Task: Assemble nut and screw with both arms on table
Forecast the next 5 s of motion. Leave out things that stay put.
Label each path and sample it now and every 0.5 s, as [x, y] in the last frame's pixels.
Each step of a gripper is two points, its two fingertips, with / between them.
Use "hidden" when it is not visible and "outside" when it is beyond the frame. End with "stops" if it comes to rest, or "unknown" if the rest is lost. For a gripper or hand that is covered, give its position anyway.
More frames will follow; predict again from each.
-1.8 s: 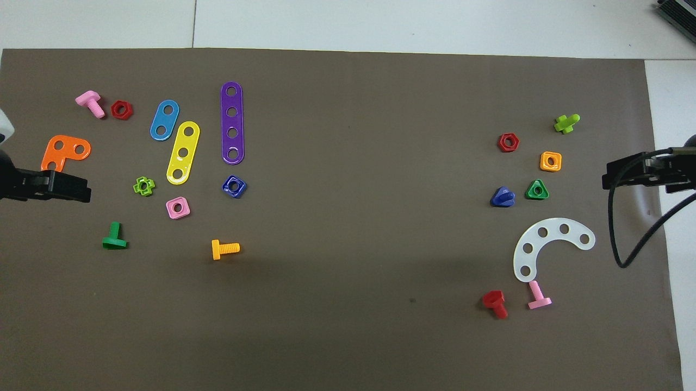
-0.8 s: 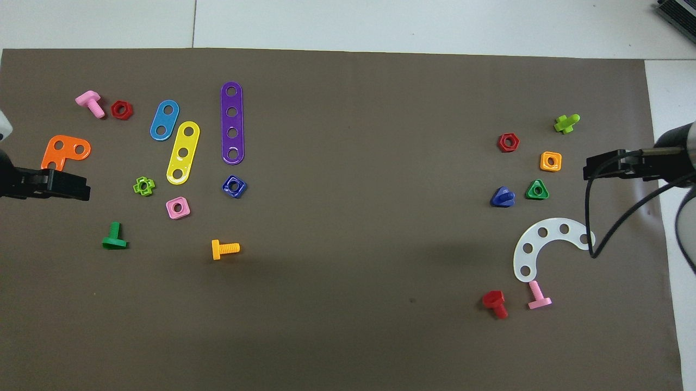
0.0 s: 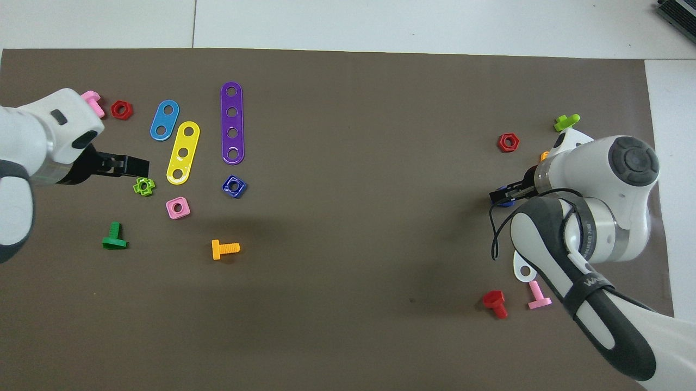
blue triangular-head screw: [502, 198] [502, 198] [502, 196] [478, 178] [406, 173] hidden hidden [332, 193] stops
blue square nut: [234, 187] [234, 187] [234, 187] hidden hidden hidden hidden [234, 187] [239, 180] [280, 186] [324, 191]
robot's left gripper: [145, 169]/[95, 165] [211, 169]/[171, 155] [244, 184]/[212, 164] [244, 201]/[216, 179] [243, 200]/[220, 182] [242, 198]/[222, 183] [240, 197]/[225, 184] [239, 196]/[224, 185] [241, 189]/[224, 181] [279, 191]/[260, 186] [318, 195]/[298, 193]
robot's right gripper: [529, 184]/[495, 196] [516, 189]/[499, 195] [509, 192]/[503, 194] [502, 172]/[494, 174] [406, 167]/[397, 167] [343, 187]/[335, 188] [336, 188]/[328, 189] [358, 175]/[325, 176] [475, 142]/[427, 136] [605, 159]/[551, 153] [672, 188]/[613, 182]

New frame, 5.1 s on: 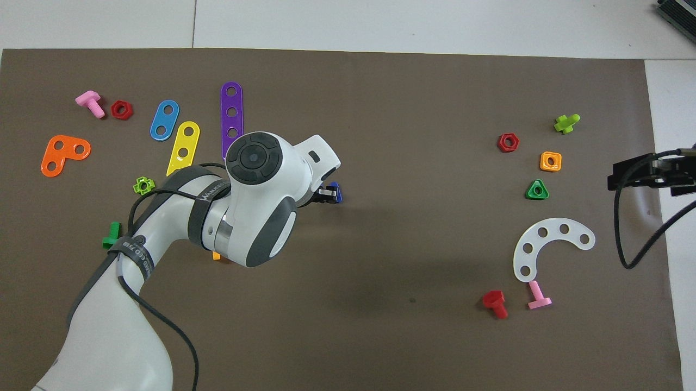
robot's left gripper: [321, 195]/[301, 193] [341, 195]/[321, 194] [339, 195]/[320, 193] [339, 194]/[319, 193] [339, 193]/[320, 192] [339, 195]/[320, 194] [338, 196]/[318, 194] [344, 195]/[310, 192] [304, 159]/[265, 158] [196, 137]/[155, 130] [88, 154]/[47, 142]

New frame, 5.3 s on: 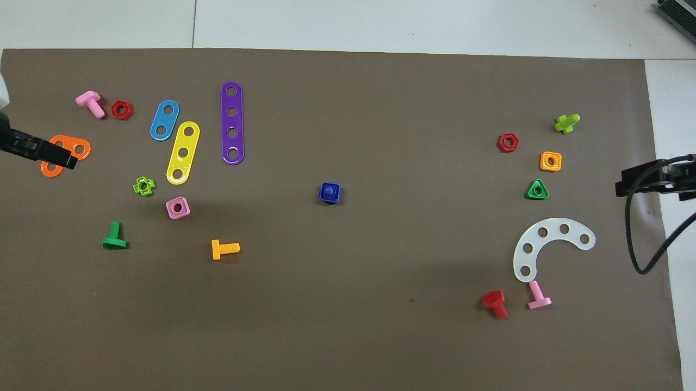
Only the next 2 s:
robot's left gripper: [68, 161]/[24, 149] [28, 185]/outside [38, 197]/outside [60, 189]/[3, 187] [56, 185]/outside

